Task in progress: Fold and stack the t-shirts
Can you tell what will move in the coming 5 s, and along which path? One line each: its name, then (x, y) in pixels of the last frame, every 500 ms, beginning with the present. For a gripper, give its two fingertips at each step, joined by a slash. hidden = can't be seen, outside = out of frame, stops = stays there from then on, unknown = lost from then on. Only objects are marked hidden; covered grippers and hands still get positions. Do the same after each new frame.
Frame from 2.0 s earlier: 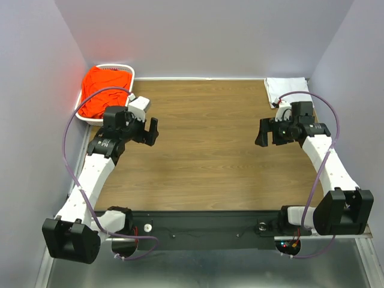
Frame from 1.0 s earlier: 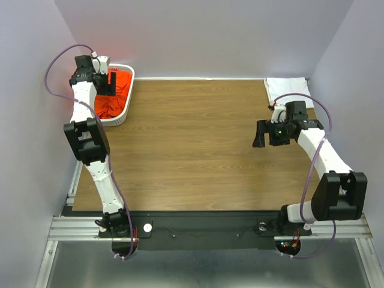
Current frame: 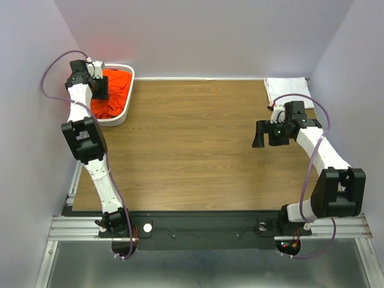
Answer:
orange t-shirt: (105, 93) (105, 93) (108, 87) (138, 78) (192, 97) (197, 140) (198, 148) (198, 148) (193, 146) (189, 143) (189, 142)
robot's left gripper: (99, 97)/(109, 98) (105, 102)/(106, 102) (97, 74)/(97, 74) (140, 28)/(140, 28) (140, 32)/(140, 32) (120, 124)/(129, 123) (171, 137)/(178, 146) (186, 150)/(188, 155) (170, 121)/(170, 121) (151, 112)/(151, 112) (146, 110)/(151, 111)
robot's right gripper: (253, 145)/(269, 144) (253, 145)/(270, 144) (253, 145)/(270, 144) (254, 144)/(270, 143) (256, 141)/(273, 141) (254, 144)/(267, 142) (237, 165)/(247, 162) (240, 168)/(240, 168) (265, 148)/(265, 148) (248, 153)/(254, 151) (240, 164)/(240, 164)

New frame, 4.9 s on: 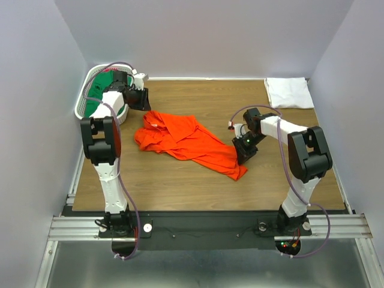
orange t-shirt: (188, 142) (194, 143) (195, 140) (196, 143) (198, 150) (202, 160) stops
robot's left gripper: (146, 108)/(151, 109) (192, 131)/(195, 136) (197, 150)/(199, 157) (189, 164)/(189, 164) (180, 189)/(180, 189) (185, 198)/(182, 203) (179, 132)/(182, 139) (179, 134)/(181, 142) (179, 139)/(178, 148) (185, 134)/(183, 143) (184, 137)/(182, 146)
robot's right gripper: (239, 164)/(240, 164) (246, 153)/(246, 153) (250, 149)/(250, 149) (254, 146)/(254, 146) (256, 144)/(256, 144) (254, 137)/(258, 135) (257, 137)/(263, 135) (259, 141)/(263, 140) stops

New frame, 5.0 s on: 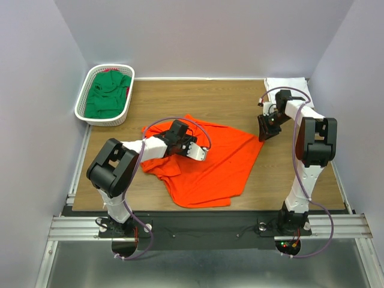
orange t-shirt: (202, 160) (202, 159) (202, 159) (202, 158) (203, 145) (219, 103) (216, 71) (218, 71) (217, 46) (215, 44) (206, 104)
robot's left gripper: (184, 137)/(182, 146) (186, 137)/(184, 142) (188, 138)/(188, 138) (187, 130)/(187, 130) (171, 84)/(171, 84) (148, 58)/(148, 58) (118, 29)/(118, 29) (104, 18)/(104, 18) (133, 20)/(133, 20) (127, 27)/(127, 27) (144, 110)/(144, 110)
robot's right gripper: (260, 141)/(263, 140) (259, 141)/(263, 140) (258, 141)/(264, 140) (259, 141)/(263, 140) (269, 123)/(269, 123) (298, 77)/(298, 77) (348, 36)/(348, 36) (355, 20)/(355, 20) (314, 27)/(314, 27) (304, 25)/(304, 25) (270, 106)/(270, 106)

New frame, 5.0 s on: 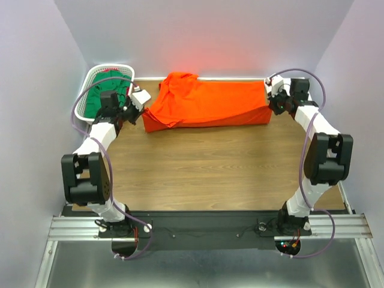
orange t-shirt: (206, 104) (207, 116) (205, 131) (205, 134) (207, 148) (208, 154) stops
robot's left gripper: (144, 110)/(144, 110) (143, 157)/(143, 157) (142, 157)/(142, 166) (155, 136)/(157, 139) (147, 164)/(148, 166) (154, 119)/(156, 122) (159, 94)/(167, 98) (165, 89)/(174, 92) (168, 91)/(176, 92) (170, 91)/(177, 91) (171, 95)/(177, 94)
robot's right gripper: (270, 106)/(270, 106) (274, 144)/(274, 143) (273, 143)/(279, 133) (263, 142)/(267, 140) (271, 153)/(275, 150) (270, 126)/(274, 123) (269, 111)/(274, 109) (266, 112)/(274, 111) (264, 110)/(269, 109) stops

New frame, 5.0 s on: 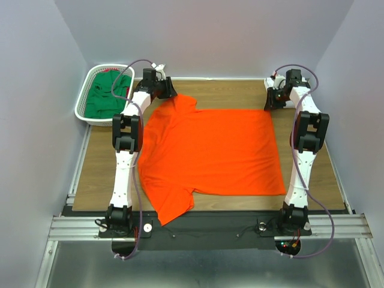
orange t-shirt: (208, 154) (208, 154) (206, 147) (205, 145) (205, 150) (204, 155) stops
robot's left gripper: (171, 95)/(177, 94) (174, 94)/(174, 94) (168, 80)/(168, 80) (167, 87)/(167, 87) (161, 97)/(161, 97) (158, 139)/(158, 139) (154, 125)/(159, 132) (157, 130)/(164, 135) (149, 137)/(155, 141) (154, 137)/(157, 139) (155, 138)/(157, 139)
robot's right gripper: (264, 110)/(267, 110) (265, 110)/(265, 110) (266, 107)/(266, 107) (270, 101)/(270, 101) (272, 110)/(272, 110) (270, 132)/(270, 132) (270, 129)/(274, 126) (255, 122)/(259, 121) (195, 123)/(199, 121) (182, 130)/(185, 129) (178, 133)/(180, 132)

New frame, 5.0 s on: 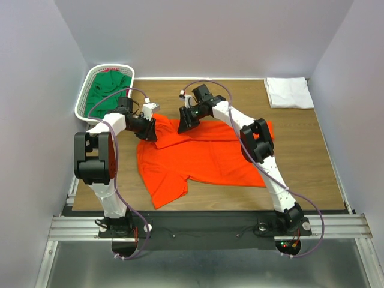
orange t-shirt: (204, 155) (204, 155) (204, 156) (203, 158) (203, 158) (203, 158) (204, 157) (206, 155) (205, 151) (204, 149) (205, 147)
robot's left gripper: (155, 138)/(157, 139) (156, 143)/(156, 143) (153, 157)/(153, 157) (143, 135)/(149, 142) (140, 105)/(148, 108) (143, 114)/(151, 117) (146, 119)/(149, 119) (147, 117)/(147, 117) (144, 109)/(146, 109) (139, 109)/(144, 111) (146, 148)/(147, 149)
robot's right gripper: (178, 133)/(180, 132) (180, 134)/(180, 134) (184, 145)/(184, 145) (192, 139)/(196, 137) (254, 113)/(259, 112) (255, 121)/(260, 119) (259, 123)/(261, 122) (266, 122)/(266, 122) (263, 119)/(270, 116) (268, 120)/(273, 118) (268, 148)/(271, 147)

